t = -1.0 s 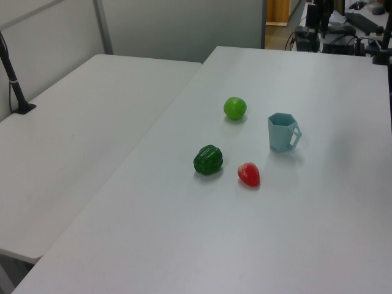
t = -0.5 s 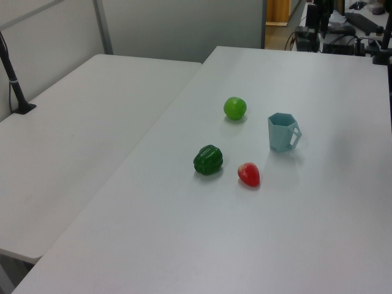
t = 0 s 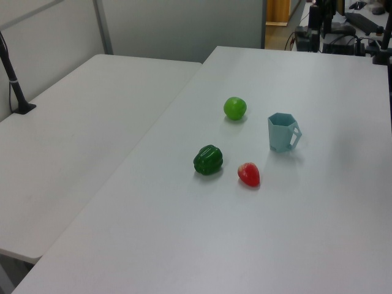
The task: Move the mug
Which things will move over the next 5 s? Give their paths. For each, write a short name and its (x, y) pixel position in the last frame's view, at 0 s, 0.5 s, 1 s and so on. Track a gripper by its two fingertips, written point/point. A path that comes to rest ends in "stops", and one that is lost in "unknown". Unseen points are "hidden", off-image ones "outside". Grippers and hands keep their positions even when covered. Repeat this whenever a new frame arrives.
teal hexagonal mug: (283, 132) (283, 132) (283, 132) (283, 132) (283, 132) (283, 132) (283, 132) (283, 132) (282, 132) (278, 122) (275, 108)
gripper: (327, 33)/(316, 42) (328, 35)/(317, 44) (333, 63)/(321, 73) (322, 97)/(307, 108) (313, 118)/(297, 130) (306, 128)/(289, 140) (303, 133)/(289, 142) (300, 136)/(292, 142) (298, 137)/(293, 141) (294, 131)/(289, 134) (293, 115)/(287, 118)

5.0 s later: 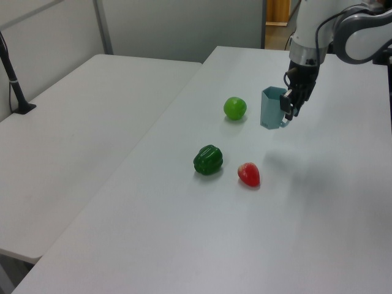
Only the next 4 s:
teal hexagonal mug: (275, 108) (285, 131) (282, 155) (276, 176) stops
gripper: (293, 115)/(288, 119) (305, 135)/(301, 140) (305, 156)/(301, 162) (296, 178)/(292, 185) (299, 172)/(289, 188) (305, 134)/(291, 152) (307, 62)/(292, 74) (320, 38)/(307, 49) unknown

